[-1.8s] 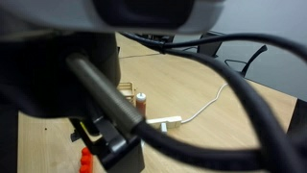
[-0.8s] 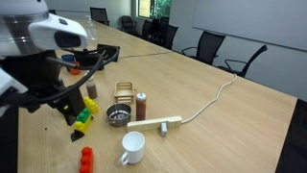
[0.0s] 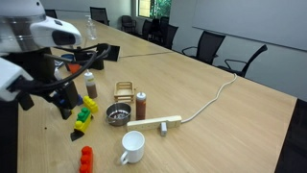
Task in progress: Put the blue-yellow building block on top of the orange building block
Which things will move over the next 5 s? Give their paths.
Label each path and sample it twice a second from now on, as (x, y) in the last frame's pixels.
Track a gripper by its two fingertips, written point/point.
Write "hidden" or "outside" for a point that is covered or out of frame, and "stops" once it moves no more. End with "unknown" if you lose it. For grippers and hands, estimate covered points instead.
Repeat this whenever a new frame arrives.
black two-finger gripper: (26, 109)/(66, 118) (13, 108)/(57, 111) (4, 106)/(51, 105) (19, 95)/(53, 89) (23, 99)/(51, 91) (24, 98)/(51, 90) (42, 98)/(65, 91) (45, 102)/(68, 95) (46, 106)/(69, 98) (50, 107)/(66, 101) (52, 106)/(63, 102)

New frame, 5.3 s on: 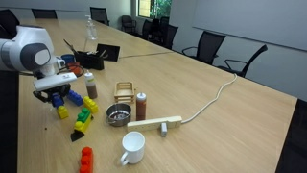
blue-yellow building block: (59, 106) (57, 96) (64, 96) (60, 95) (57, 95) (65, 104) (71, 112) (70, 117) (70, 126) (73, 137) (75, 145)
black two-finger gripper: (53, 105)/(62, 102) (50, 95)/(61, 92) (57, 93)/(69, 91) (53, 93)/(65, 91) (49, 92)/(62, 90) (57, 100)/(71, 98) (62, 107)/(77, 105) (61, 112)/(77, 110) (61, 120)/(77, 118) (64, 131)/(80, 129) (67, 139)/(83, 137)

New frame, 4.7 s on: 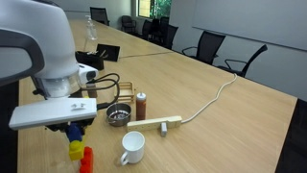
blue-yellow building block: (76, 141) (75, 148) (74, 151) (75, 153) (79, 151) (82, 153) (85, 155) (83, 158) (82, 161) (82, 163) (83, 165)
black two-finger gripper: (67, 135)/(83, 133) (66, 142)/(83, 140) (65, 144)/(82, 142) (67, 146)/(83, 144) (71, 145)/(87, 143) (74, 147)/(90, 145) (77, 149)/(92, 147) (76, 152)/(91, 150) (74, 155)/(90, 154) (75, 157)/(90, 156) (75, 159)/(91, 158)

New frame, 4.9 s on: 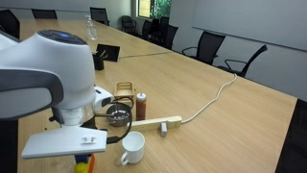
blue-yellow building block: (82, 165) (84, 165) (86, 165) (87, 163) (88, 161) (90, 158) stops
black two-finger gripper: (75, 159)/(90, 158) (77, 160)/(93, 159) (79, 161)/(95, 160) (70, 160)/(104, 160) (66, 152)/(112, 153) (72, 138)/(116, 139) (80, 134)/(116, 134) (88, 136)/(109, 137) (91, 141)/(99, 141) (91, 143)/(95, 144) (90, 144)/(94, 145)

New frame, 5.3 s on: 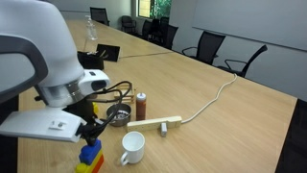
black two-finger gripper: (89, 145)/(93, 145) (87, 146)/(91, 146) (88, 146)/(92, 147) (88, 146)/(92, 146) (88, 146)/(92, 146) (87, 145)/(91, 146) (86, 140)/(90, 141) (81, 138)/(85, 140) (69, 145)/(72, 146) (67, 146)/(72, 149) (63, 145)/(77, 150)

